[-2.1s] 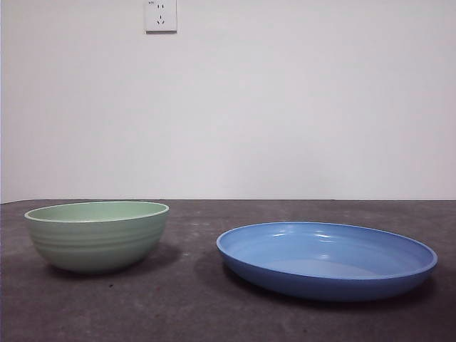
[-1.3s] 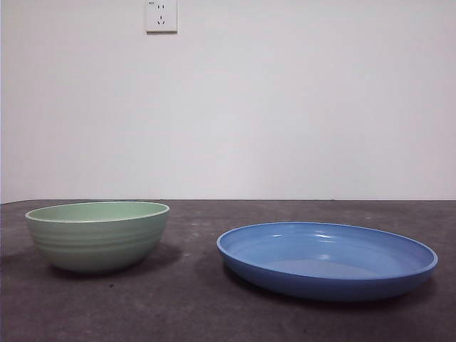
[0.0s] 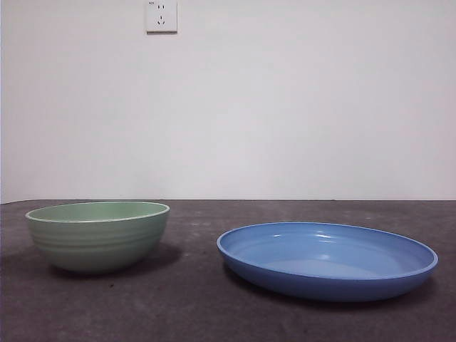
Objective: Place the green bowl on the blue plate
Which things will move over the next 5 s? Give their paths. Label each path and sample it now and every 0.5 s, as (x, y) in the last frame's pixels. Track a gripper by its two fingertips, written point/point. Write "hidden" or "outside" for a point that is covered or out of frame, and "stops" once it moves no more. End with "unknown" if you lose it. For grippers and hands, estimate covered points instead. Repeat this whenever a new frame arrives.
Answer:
green bowl: (97, 237) (97, 237) (97, 237) (97, 237) (97, 237) (98, 234) (126, 182) (219, 138) (293, 185) (315, 234) (319, 236)
left gripper: outside outside (0, 84)/(63, 61) (6, 190)/(73, 168) (21, 244)/(78, 225) (42, 231)/(53, 228) (71, 175)/(81, 172) (163, 135)/(172, 132) (232, 181)/(241, 177) (243, 217)/(267, 210) (228, 204)/(288, 188)

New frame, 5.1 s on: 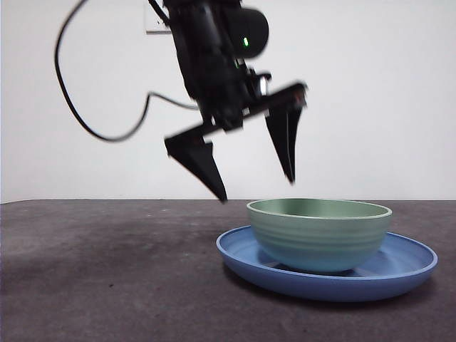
green bowl: (320, 236) (320, 236) (320, 236) (320, 236) (320, 236) (320, 236) (320, 236) (320, 236) (320, 236) (309, 205) (243, 169)
blue plate: (327, 261) (327, 261) (327, 261) (327, 261) (327, 261) (327, 261) (327, 261) (327, 261) (327, 261) (316, 227) (246, 191)
right gripper: outside outside outside outside outside (406, 50)/(455, 66) (399, 132)/(455, 147) (392, 216)/(445, 229) (391, 252)/(406, 256) (384, 222)/(390, 224) (320, 185)/(327, 187)

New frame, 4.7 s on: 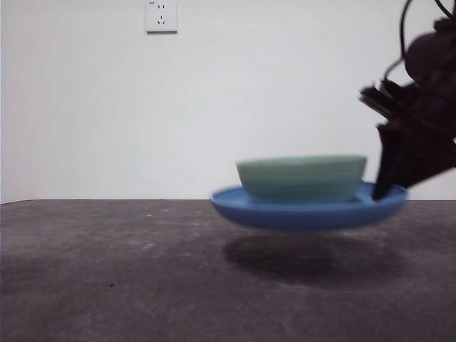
green bowl: (302, 185) (207, 161) (187, 208) (191, 227) (194, 230) stops
blue plate: (309, 205) (208, 184) (188, 233) (196, 252) stops
right gripper: (375, 199)/(382, 201) (287, 177)/(293, 179) (270, 222)/(277, 224) (269, 219)/(290, 226) (292, 132)/(335, 153) outside outside outside outside outside outside

